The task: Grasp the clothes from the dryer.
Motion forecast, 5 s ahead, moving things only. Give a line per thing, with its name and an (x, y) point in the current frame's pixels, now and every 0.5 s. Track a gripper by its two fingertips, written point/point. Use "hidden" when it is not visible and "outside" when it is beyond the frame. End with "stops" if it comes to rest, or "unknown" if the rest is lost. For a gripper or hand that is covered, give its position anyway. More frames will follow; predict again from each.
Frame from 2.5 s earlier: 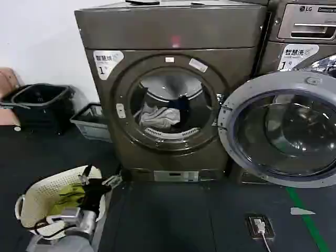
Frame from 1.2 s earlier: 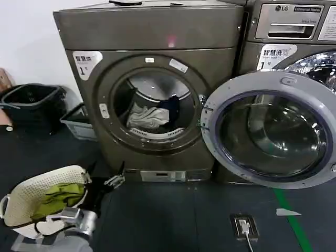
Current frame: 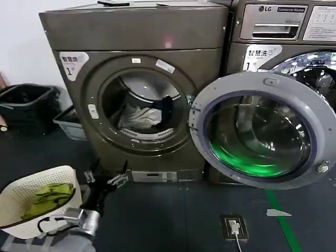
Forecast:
light gray garment: (139, 118) (138, 123) (136, 127) (135, 132) (133, 137) (131, 144) (129, 150) (129, 157) (128, 158) stops
robot's left gripper: (99, 156)/(121, 157) (104, 155)/(125, 157) (105, 155)/(126, 157) (107, 155)/(128, 158) (106, 154)/(127, 156) (107, 153)/(127, 156) (107, 153)/(128, 156) (107, 154)/(128, 156) (108, 151)/(129, 154) (118, 140)/(137, 142) (128, 118)/(145, 119)

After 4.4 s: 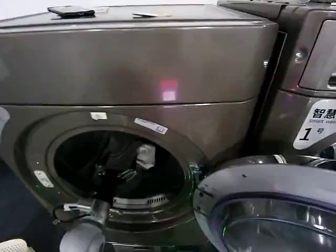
light gray garment: (128, 160) (128, 160) (128, 160) (128, 160) (128, 160) (128, 160) (128, 160) (128, 162) (129, 163) (139, 161) (145, 153)
robot's left gripper: (115, 144)/(134, 146) (127, 121)/(144, 123) (131, 108)/(146, 110) (150, 114)/(162, 121) (150, 133)/(154, 146) (135, 135)/(134, 149) (132, 145)/(131, 158) (131, 157)/(131, 158) (132, 157)/(132, 157) (145, 140)/(145, 140) (150, 116)/(150, 116)

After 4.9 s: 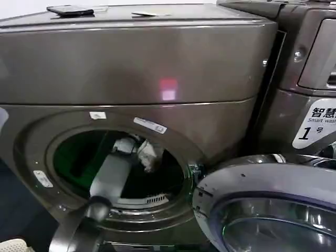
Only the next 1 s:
light gray garment: (145, 154) (145, 146) (145, 146)
robot's left gripper: (152, 121)/(152, 121) (138, 106)/(138, 106) (130, 109)/(130, 109)

